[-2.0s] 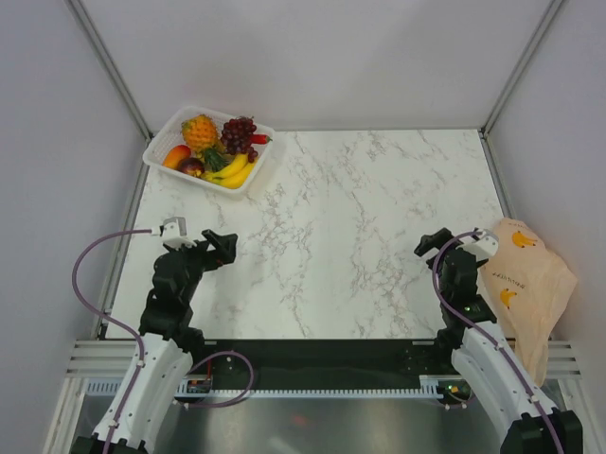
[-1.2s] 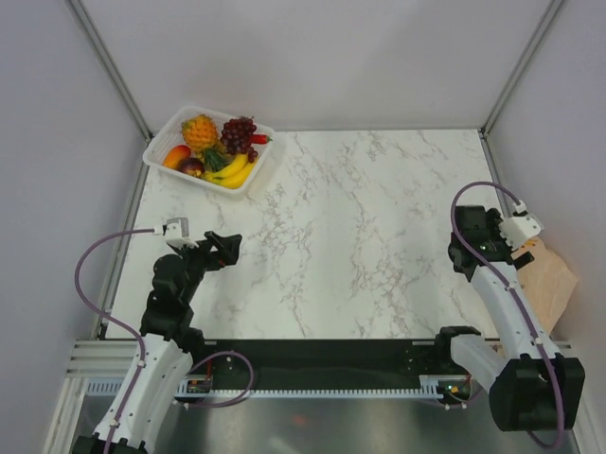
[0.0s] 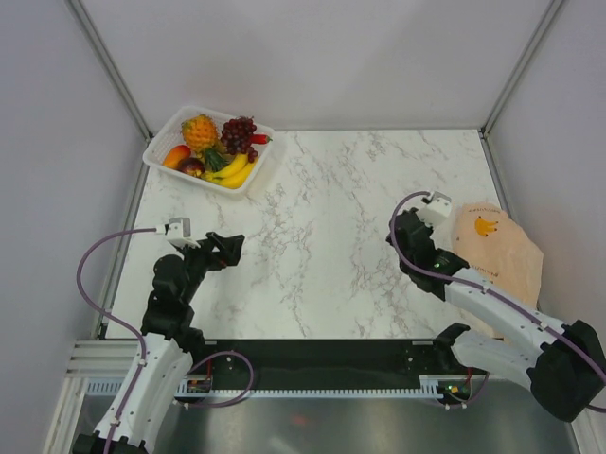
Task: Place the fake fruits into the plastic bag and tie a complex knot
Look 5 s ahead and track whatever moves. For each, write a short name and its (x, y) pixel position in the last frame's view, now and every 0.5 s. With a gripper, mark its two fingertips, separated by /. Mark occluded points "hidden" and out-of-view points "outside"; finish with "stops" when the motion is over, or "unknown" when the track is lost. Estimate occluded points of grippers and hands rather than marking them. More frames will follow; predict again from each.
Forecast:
peach plastic bag with banana print: (497, 264) (497, 264) (501, 269) (467, 260) (369, 246) (305, 254) (309, 249) (322, 231) (323, 226) (324, 236) (316, 247)
robot's right gripper: (399, 224)/(399, 224) (436, 199)/(467, 217) (509, 251)/(520, 275) (485, 253)/(485, 253) (353, 222)/(354, 222) (312, 215)/(338, 204) (287, 239)/(296, 226) (317, 207)/(317, 207) (275, 253)/(294, 235) (308, 204)/(325, 195) (267, 281)/(268, 280)

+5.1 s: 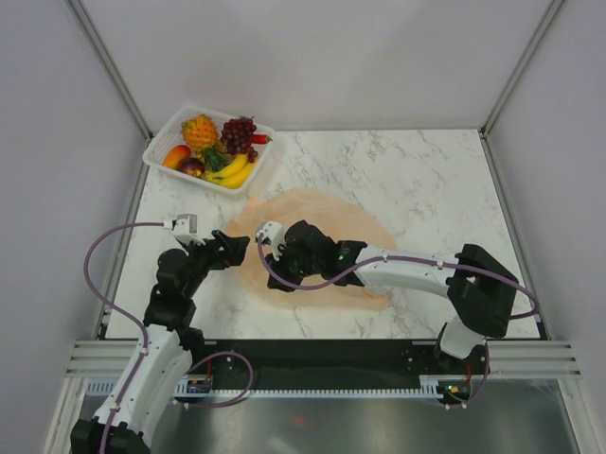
peach plastic bag with banana print: (313, 250) (303, 258) (303, 254) (305, 252) (308, 254) (317, 247) (333, 232) (340, 225) (344, 220) (348, 214) (350, 220)
robot's left gripper: (222, 240)/(247, 237) (223, 243)/(247, 239) (222, 243)/(247, 239) (225, 246)/(249, 241) (226, 246)/(249, 242) (219, 239)/(244, 234) (239, 238)/(261, 231) (268, 231)/(290, 226) (291, 235)/(304, 232) (297, 217)/(297, 217) (280, 210)/(280, 210)
robot's right gripper: (269, 284)/(271, 281) (282, 236)/(302, 217) (292, 225)/(313, 204) (302, 198)/(324, 179) (301, 210)/(306, 205) (344, 197)/(344, 197) (381, 210)/(381, 210) (387, 209)/(387, 209) (392, 208)/(392, 208) (406, 209)/(406, 209) (420, 211)/(429, 219)

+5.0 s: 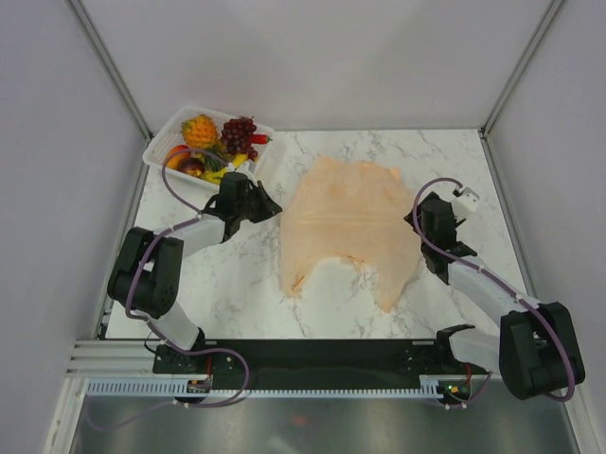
peach plastic bag with banana print: (350, 220) (352, 220) (352, 219) (352, 217) (344, 210) (324, 197) (338, 206) (339, 236) (336, 253) (335, 236) (336, 217)
robot's left gripper: (280, 209)/(280, 209) (280, 207)/(282, 207) (265, 207)/(279, 203) (265, 207)/(280, 203) (265, 209)/(279, 205) (243, 207)/(262, 204) (255, 210)/(277, 205) (289, 216)/(305, 214) (297, 213)/(315, 213) (251, 201)/(277, 202) (272, 211)/(297, 215)
robot's right gripper: (416, 209)/(432, 221) (360, 203)/(377, 200) (338, 256)/(358, 240) (348, 251)/(359, 240) (337, 220)/(337, 220) (326, 200)/(326, 200) (343, 209)/(343, 209) (320, 235)/(320, 235) (310, 244)/(310, 244) (325, 238)/(325, 238) (328, 199)/(328, 199)

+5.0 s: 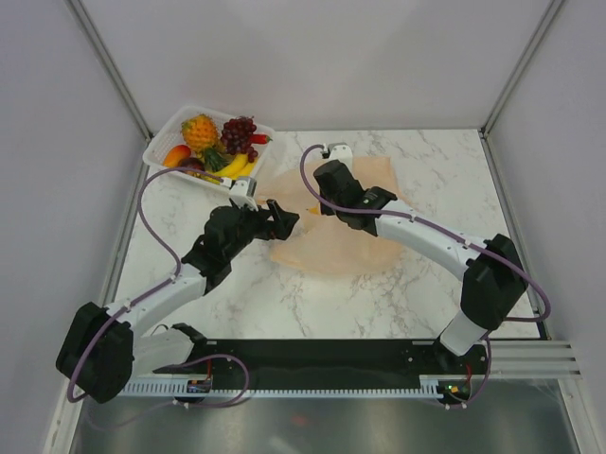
peach plastic bag with banana print: (336, 217) (334, 217) (341, 217) (358, 221) (364, 230) (366, 235) (367, 235) (367, 235) (371, 237) (376, 238) (378, 238)
robot's left gripper: (272, 211)/(297, 215) (279, 213)/(305, 214) (293, 216)/(316, 216) (295, 223)/(317, 221) (282, 211)/(307, 209) (276, 199)/(304, 206) (287, 205)/(312, 218) (279, 205)/(304, 215) (299, 213)/(299, 213) stops
robot's right gripper: (328, 199)/(328, 199) (327, 194)/(327, 194) (326, 196)/(326, 196) (343, 181)/(343, 181) (349, 212)/(349, 212) (355, 211)/(355, 211) (358, 215)/(358, 215) (359, 218)/(359, 218) (357, 219)/(365, 216) (339, 230)/(364, 217) (353, 233)/(375, 221)

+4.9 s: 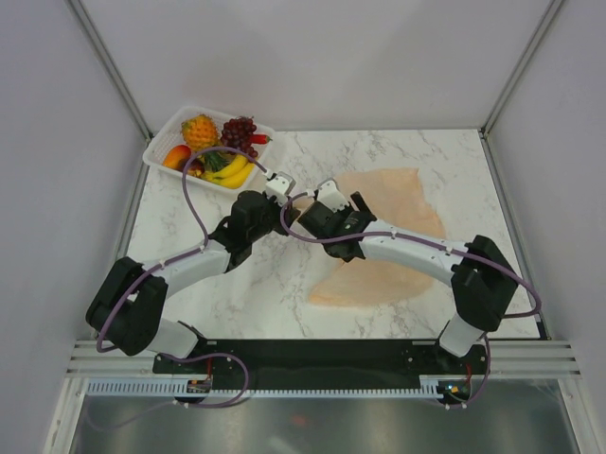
peach plastic bag with banana print: (378, 238) (378, 238) (358, 231) (351, 228) (344, 225) (341, 225) (340, 226) (339, 226) (340, 225) (342, 221) (340, 214)
bunch of dark red grapes: (240, 137) (240, 137) (240, 137) (240, 137) (240, 137) (240, 137) (240, 137) (240, 137) (244, 127) (263, 111) (278, 137)
robot's left gripper: (299, 212)/(299, 212) (294, 210)/(299, 212) (250, 195)/(281, 201) (215, 169)/(245, 157) (228, 151)/(255, 139) (237, 123)/(260, 124) (245, 106)/(264, 113) (253, 119)/(256, 120) (252, 112)/(252, 112) (251, 70)/(251, 70) (275, 89)/(275, 89)
robot's right gripper: (349, 230)/(373, 217) (365, 229)/(365, 229) (356, 217)/(356, 217) (350, 205)/(350, 205) (345, 204)/(345, 204) (344, 203)/(344, 203) (342, 206)/(342, 206) (343, 205)/(343, 205) (344, 204)/(344, 204) (348, 201)/(348, 201) (345, 193)/(345, 193)

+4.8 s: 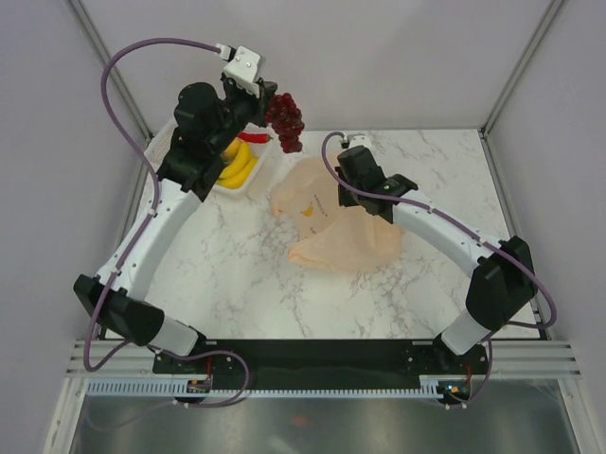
bunch of dark red grapes: (285, 120) (263, 173) (312, 186) (325, 215) (320, 221) (328, 207) (327, 206) (322, 221) stops
robot's left gripper: (275, 84)/(275, 84) (283, 117)/(283, 117) (305, 165)/(305, 165) (324, 199)/(324, 199) (325, 195)/(325, 195) (333, 189)/(333, 189) (331, 172)/(342, 180) (284, 142)/(314, 154) (217, 143)/(246, 137) (201, 146)/(229, 137) (187, 136)/(210, 127)
robot's right gripper: (345, 193)/(345, 193) (338, 190)/(338, 190) (333, 193)/(333, 193) (334, 191)/(334, 191) (332, 192)/(332, 192) (341, 183)/(341, 183) (343, 190)/(343, 190) (345, 204)/(345, 204) stops

